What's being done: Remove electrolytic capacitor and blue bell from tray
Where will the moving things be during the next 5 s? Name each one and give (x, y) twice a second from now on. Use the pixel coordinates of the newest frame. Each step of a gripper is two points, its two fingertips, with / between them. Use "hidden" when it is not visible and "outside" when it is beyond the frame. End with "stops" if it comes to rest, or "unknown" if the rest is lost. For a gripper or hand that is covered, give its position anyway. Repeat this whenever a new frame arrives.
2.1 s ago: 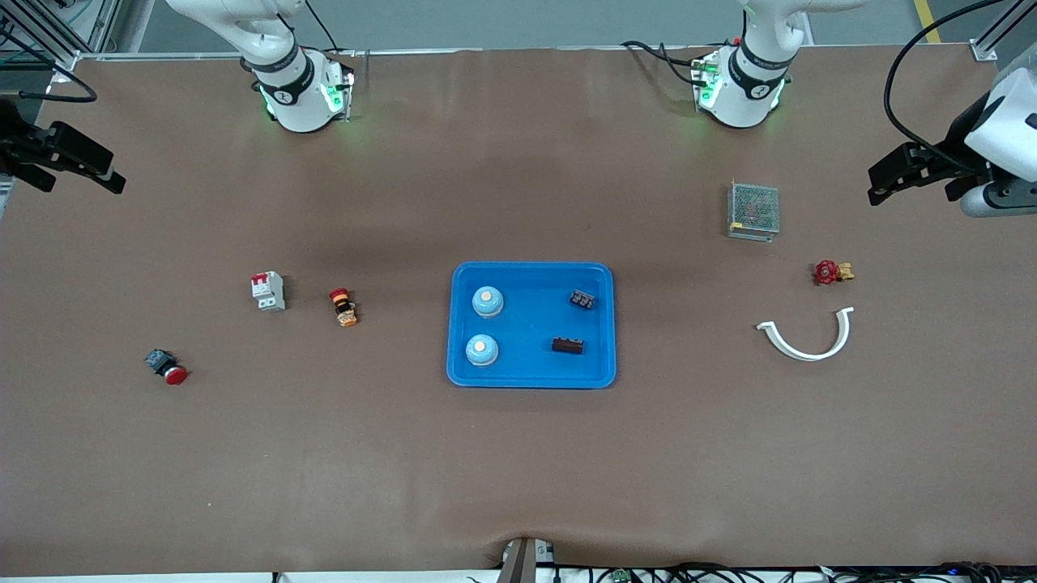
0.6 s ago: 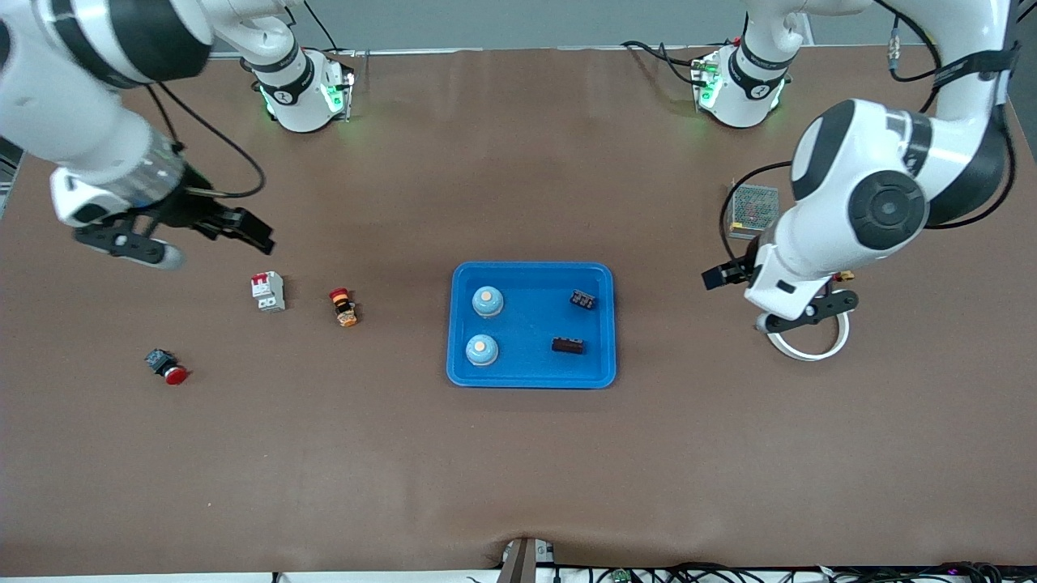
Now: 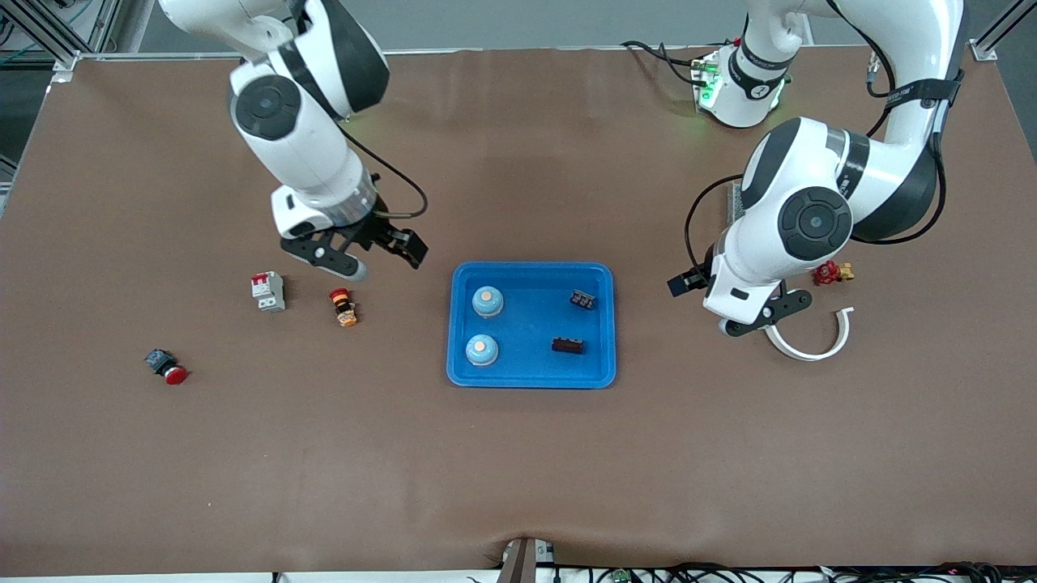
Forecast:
robot's left gripper: (681, 286)/(729, 266) (679, 286)/(726, 266) (658, 279)/(705, 257) (657, 279)/(704, 257) (658, 279)/(704, 257) (660, 280)/(706, 258) (660, 281)/(707, 259) (645, 284)/(690, 262) (615, 286)/(658, 263) (607, 289)/(649, 266) (602, 287)/(643, 263)
robot's right gripper: (373, 247)/(417, 264) (409, 275)/(451, 292) (440, 301)/(482, 315) (450, 319)/(492, 332) (459, 329)/(500, 341) (461, 336)/(502, 347) (463, 338)/(504, 350) (466, 341)/(506, 352) (468, 343)/(504, 353) stops

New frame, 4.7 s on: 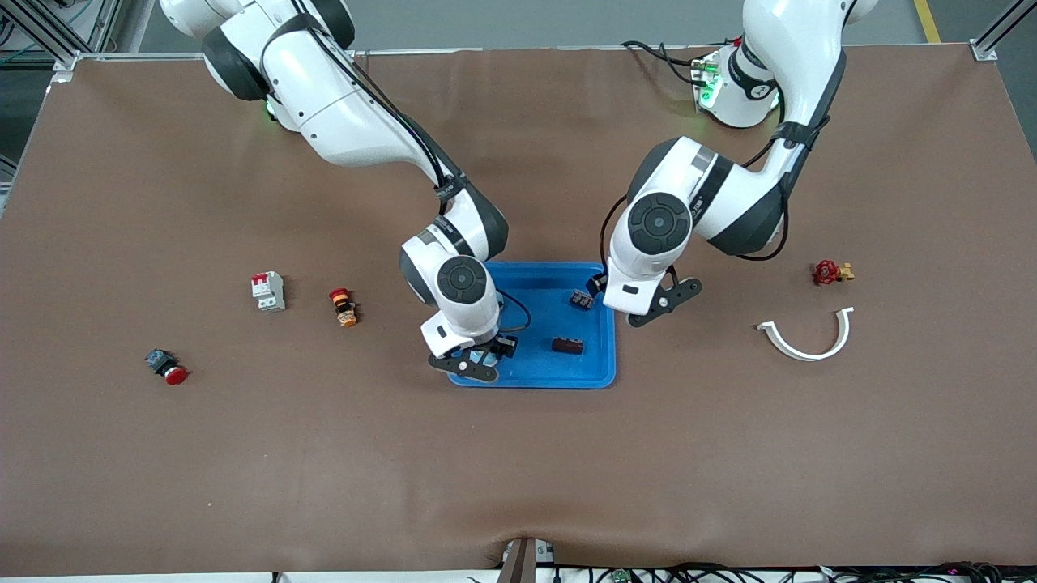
blue bell: (481, 350) (479, 350) (433, 352) (389, 355) (347, 354) (306, 343) (275, 323) (251, 302) (239, 284) (226, 267) (216, 251)
black electrolytic capacitor: (582, 300) (582, 300) (582, 300) (582, 300) hidden hidden hidden (602, 298) (654, 299) (705, 300) (742, 300)
robot's left gripper: (603, 287)/(644, 263) (602, 287)/(643, 263) (597, 286)/(637, 262) (578, 296)/(612, 268) (573, 315)/(597, 282) (572, 314)/(589, 288) (573, 311)/(581, 299) (611, 299)/(620, 285) (692, 317)/(701, 303) (731, 312)/(741, 299) (737, 301)/(746, 290)
robot's right gripper: (471, 348)/(499, 355) (465, 344)/(495, 351) (425, 345)/(457, 355) (373, 346)/(409, 354) (329, 349)/(366, 353) (287, 342)/(323, 343) (251, 320)/(286, 318) (232, 300)/(265, 296) (199, 283)/(232, 278) (195, 263)/(226, 258) (206, 252)/(235, 248)

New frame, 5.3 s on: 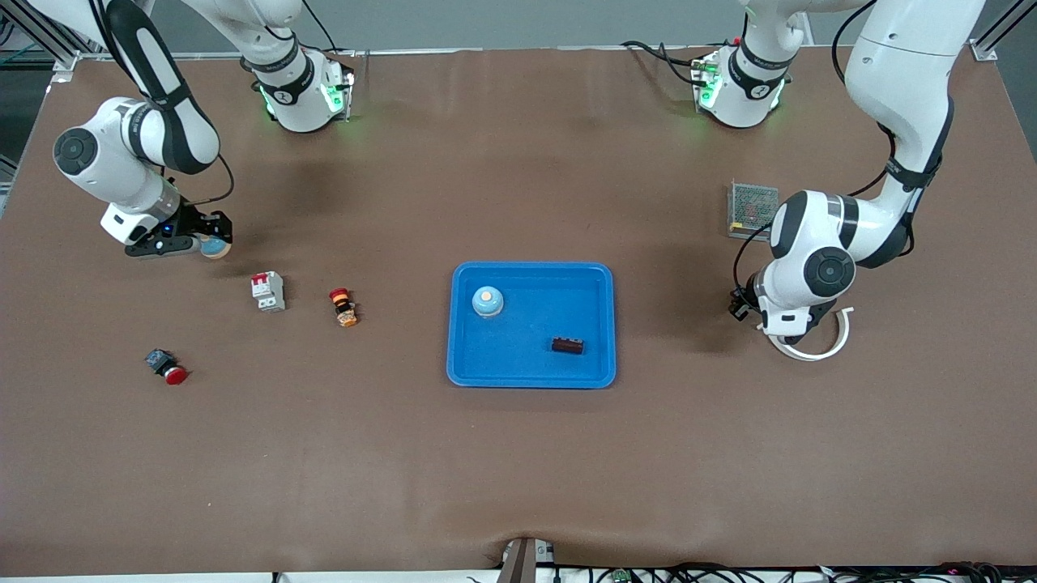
dark brown electrolytic capacitor: (567, 345) (567, 345) (567, 345) (567, 345) (567, 345) (567, 345) (567, 345) (567, 348) (611, 352) (665, 356) (749, 352)
robot's left gripper: (735, 304)/(749, 290) (728, 316)/(757, 287) (675, 329)/(699, 294) (597, 347)/(608, 310) (571, 350)/(576, 320) (566, 358)/(567, 331) (564, 354)/(564, 332) (564, 354)/(564, 341) (583, 352)/(586, 338) (655, 348)/(660, 334) (743, 347)/(749, 334)
robot's right gripper: (200, 244)/(228, 240) (185, 234)/(213, 229) (183, 237)/(211, 232) (189, 243)/(216, 238) (190, 246)/(219, 241) (186, 249)/(224, 242) (177, 260)/(216, 250) (185, 289)/(225, 281) (227, 303)/(267, 304) (295, 291)/(333, 303) (367, 274)/(401, 292)

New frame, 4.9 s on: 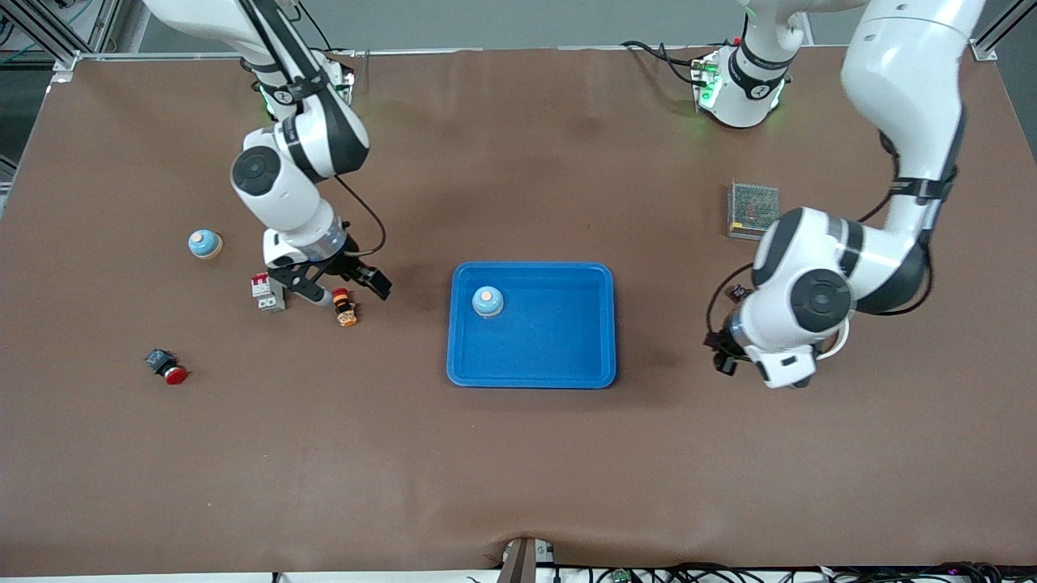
dark brown electrolytic capacitor: (724, 360) (807, 335) (825, 316) (820, 317) (810, 318) (802, 321) stops
robot's left gripper: (718, 350)/(723, 337) (799, 329)/(807, 318) (819, 312)/(831, 305) (816, 315)/(829, 312) (807, 315)/(820, 314) (797, 321)/(810, 320) (794, 326)/(825, 323) (816, 330)/(860, 325) (851, 335)/(903, 328) (899, 301)/(964, 293) (899, 252)/(975, 247)
robot's right gripper: (350, 279)/(384, 296) (415, 264)/(449, 284) (443, 281)/(477, 305) (454, 300)/(488, 324) (463, 296)/(497, 319) (474, 289)/(508, 310) (474, 290)/(509, 310) (473, 291)/(508, 311) (477, 294)/(505, 310) stops

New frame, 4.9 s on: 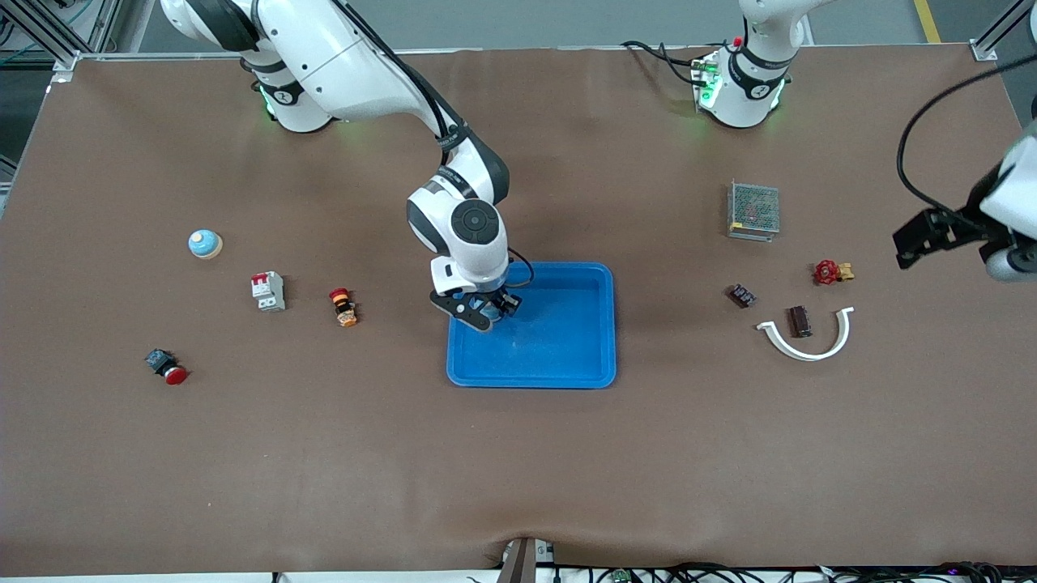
blue bell: (486, 303) (479, 308) (431, 318) (360, 333) (285, 342) (239, 339) (213, 329) (199, 317) (190, 305) (186, 295) (190, 290)
robot's left gripper: (903, 263)/(979, 257) (898, 210)/(977, 205) (915, 196)/(989, 190) (908, 197)/(981, 192) (906, 198)/(979, 193) (899, 201)/(971, 196) (898, 201)/(971, 197) stops
robot's right gripper: (478, 299)/(502, 312) (466, 299)/(491, 312) (414, 309)/(443, 319) (346, 329)/(379, 335) (268, 340)/(301, 341) (222, 340)/(254, 337) (201, 330)/(233, 325) (164, 319)/(195, 313) (175, 305)/(204, 299) (165, 295)/(194, 290) (174, 291)/(202, 287)

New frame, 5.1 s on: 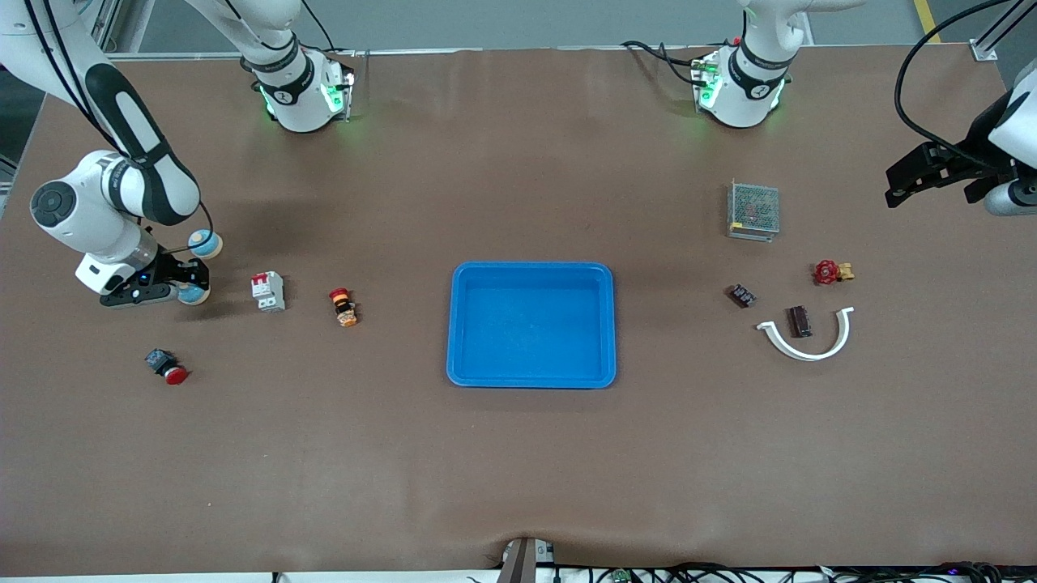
robot's left gripper: (891, 202)/(963, 197) (890, 203)/(961, 199) (890, 203)/(962, 198) (890, 200)/(962, 196) (889, 200)/(961, 195) (888, 202)/(959, 198) (888, 207)/(959, 203) (883, 209)/(954, 204) (878, 213)/(948, 209) stops
robot's right gripper: (176, 291)/(203, 286) (177, 291)/(205, 287) (175, 291)/(203, 286) (175, 291)/(203, 286) (169, 292)/(209, 285) (158, 292)/(200, 282) (160, 314)/(206, 308) (208, 324)/(255, 326) (229, 335)/(275, 336) (188, 340)/(235, 340) (105, 311)/(160, 308)

